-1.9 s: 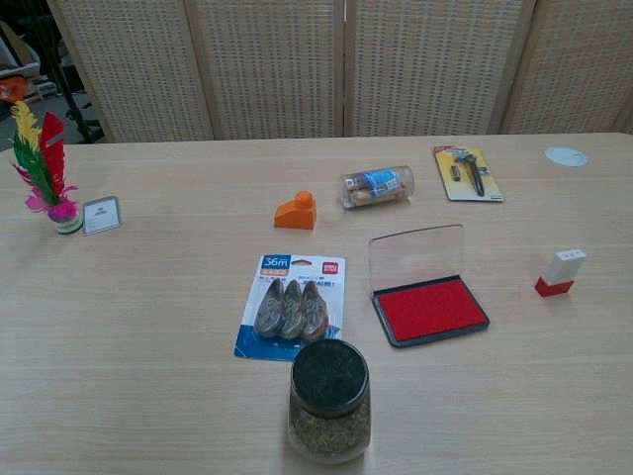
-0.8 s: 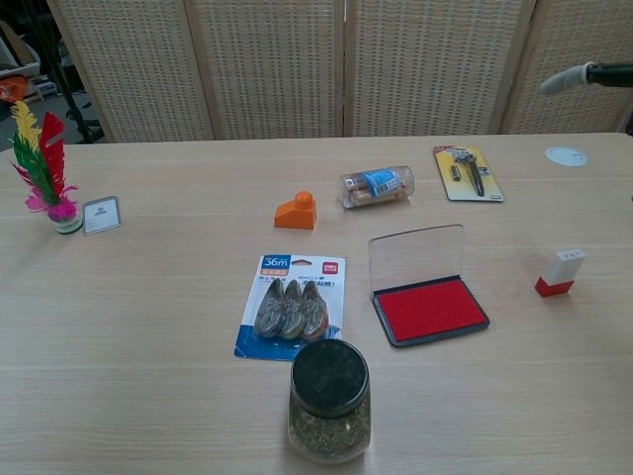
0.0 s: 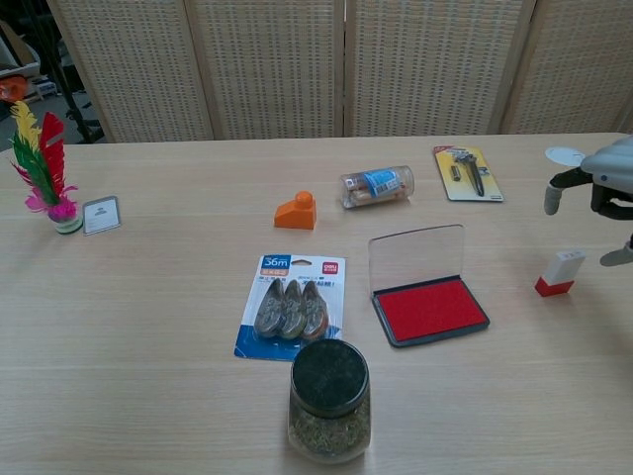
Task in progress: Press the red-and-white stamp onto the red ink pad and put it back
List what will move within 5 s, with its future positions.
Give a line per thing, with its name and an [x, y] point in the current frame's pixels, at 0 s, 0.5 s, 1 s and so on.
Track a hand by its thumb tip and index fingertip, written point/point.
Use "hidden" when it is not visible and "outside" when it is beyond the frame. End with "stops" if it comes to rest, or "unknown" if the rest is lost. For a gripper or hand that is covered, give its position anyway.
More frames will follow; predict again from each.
red-and-white stamp: [560, 273] [560, 273] [560, 273] [560, 273] [560, 273] [559, 272] [556, 267] [545, 261] [507, 261] [459, 269] [438, 277]
grey robot hand: [601, 261]/[550, 212] [586, 265]/[546, 226] [582, 269]/[548, 236] [579, 266]/[552, 244] [577, 270]/[555, 251] [571, 269]/[556, 257] [569, 262]/[555, 252] [559, 255]/[544, 245] [520, 256]/[505, 242] [471, 265]/[457, 248] [448, 274]/[436, 257]

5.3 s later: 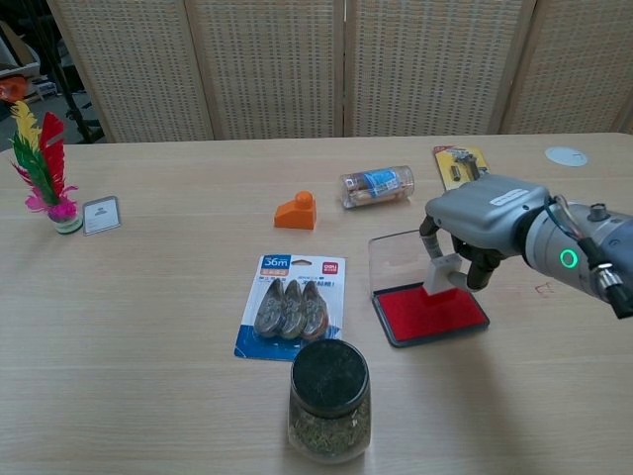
red-and-white stamp: [441, 280] [439, 290] [442, 293] [443, 295] [443, 295] [442, 296] [450, 276] [512, 226] [560, 246] [574, 267] [574, 273]
grey robot hand: [450, 277]/[439, 261] [447, 287]/[436, 272] [450, 291]/[440, 276] [451, 293]/[440, 278] [451, 293]/[440, 278] [449, 295]/[437, 280] [459, 273]/[447, 256] [522, 223]/[511, 205] [572, 243]/[560, 227] [586, 264]/[576, 249] [587, 270]/[576, 255]

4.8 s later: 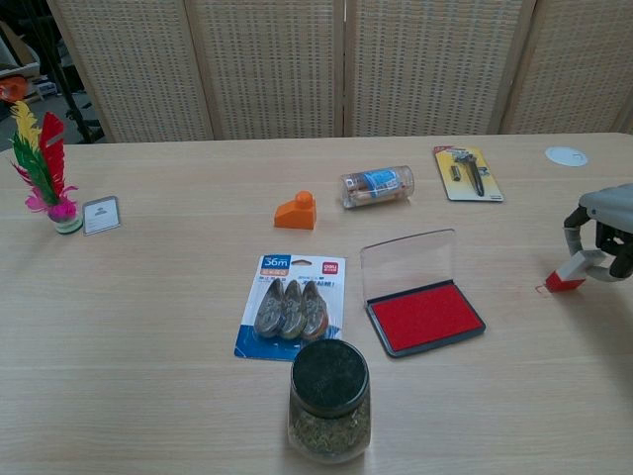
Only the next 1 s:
grey robot hand: [587, 269]/[577, 255] [587, 271]/[576, 254] [597, 235]/[566, 204]

